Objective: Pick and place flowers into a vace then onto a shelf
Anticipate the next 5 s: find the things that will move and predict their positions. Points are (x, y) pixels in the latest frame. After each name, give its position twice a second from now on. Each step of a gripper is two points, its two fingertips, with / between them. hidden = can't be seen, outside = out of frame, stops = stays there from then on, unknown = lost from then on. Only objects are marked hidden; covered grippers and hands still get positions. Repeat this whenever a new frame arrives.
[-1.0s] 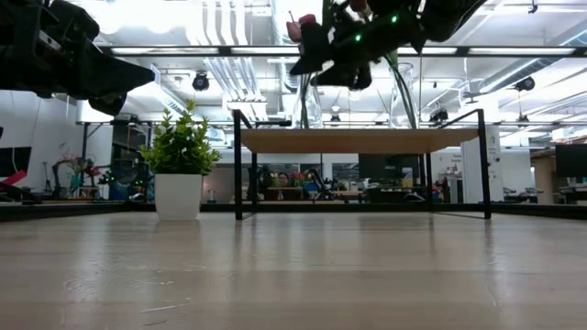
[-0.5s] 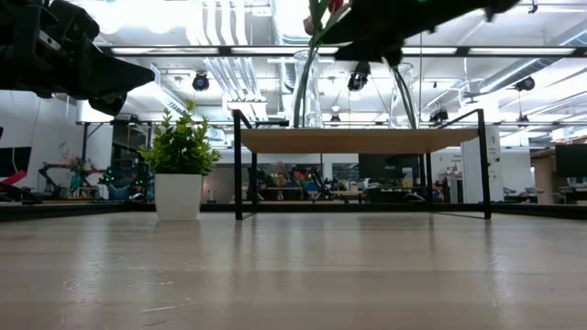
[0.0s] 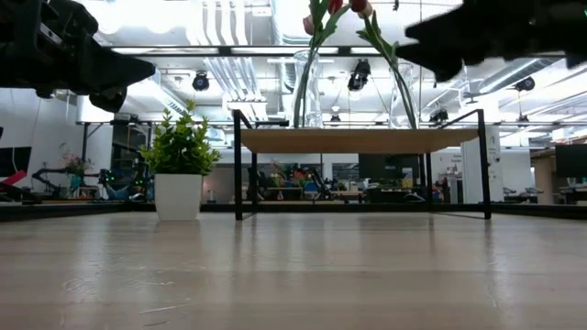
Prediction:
robot's left gripper: (150, 69)/(149, 69) (149, 74)/(149, 74) (147, 58)/(146, 57) (160, 81)/(159, 81) (144, 71)/(144, 71) (139, 77)/(139, 77) (141, 83)/(141, 83) (143, 92)/(143, 91) (146, 103)/(145, 103) (146, 110)/(146, 110) (146, 110)/(146, 109)
robot's right gripper: (399, 32)/(389, 50) (447, 62)/(436, 75) (470, 51)/(458, 62) (468, 61)/(457, 72) (466, 74)/(461, 79) (463, 84)/(463, 84) stops

